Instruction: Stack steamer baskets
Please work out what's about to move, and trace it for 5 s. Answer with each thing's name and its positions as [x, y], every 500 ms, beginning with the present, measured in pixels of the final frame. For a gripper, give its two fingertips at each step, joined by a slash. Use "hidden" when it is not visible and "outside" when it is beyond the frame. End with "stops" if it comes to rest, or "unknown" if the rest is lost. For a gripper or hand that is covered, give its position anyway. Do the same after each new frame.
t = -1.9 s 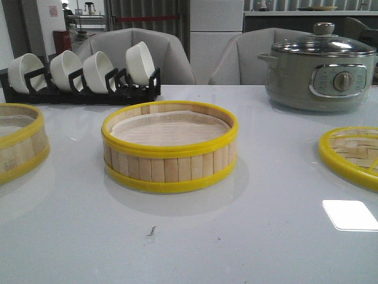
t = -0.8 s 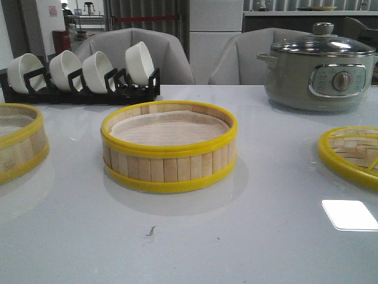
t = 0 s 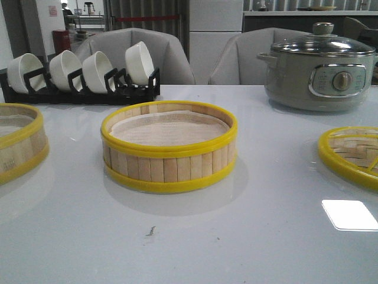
bamboo steamer basket with yellow rims: [18, 143] [18, 143] [18, 143] [17, 137] [114, 114] [158, 108] [165, 112] [165, 111] [165, 111] [164, 107] [160, 104]
robot's left gripper: outside outside/[21, 70] [25, 130]/[47, 131] [38, 127]/[46, 128] [167, 58]/[175, 58] [230, 115]/[238, 117] [229, 117]/[238, 119] [227, 113]/[236, 115] [226, 111]/[234, 112] [208, 92]/[233, 97] [203, 57]/[230, 59]

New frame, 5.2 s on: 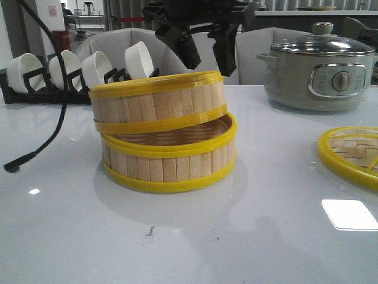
bamboo steamer basket with yellow rims: [158, 103] [160, 105] [165, 110] [168, 113] stops
robot's left gripper: [207, 58]/[235, 60] [209, 92]/[237, 97] [236, 101]/[269, 107] [232, 96]/[263, 105] [215, 39]/[235, 45] outside stops

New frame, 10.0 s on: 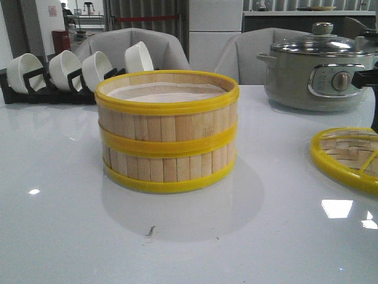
woven steamer lid with yellow rim: [351, 160] [351, 160] [351, 160] [351, 160] [351, 160] [351, 160] [351, 160] [330, 123] [295, 63] [239, 55] [169, 83]
robot's right gripper: outside outside outside outside outside outside outside outside [347, 9]/[361, 9] outside [180, 17]/[193, 18]

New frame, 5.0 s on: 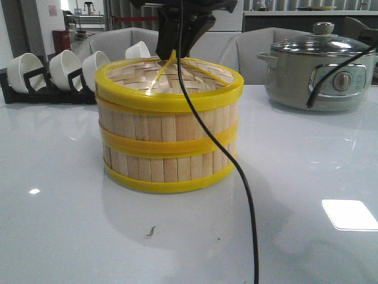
robot's right gripper: [180, 17]/[193, 18] [176, 19]/[189, 20] [171, 22]/[191, 24] outside outside stops

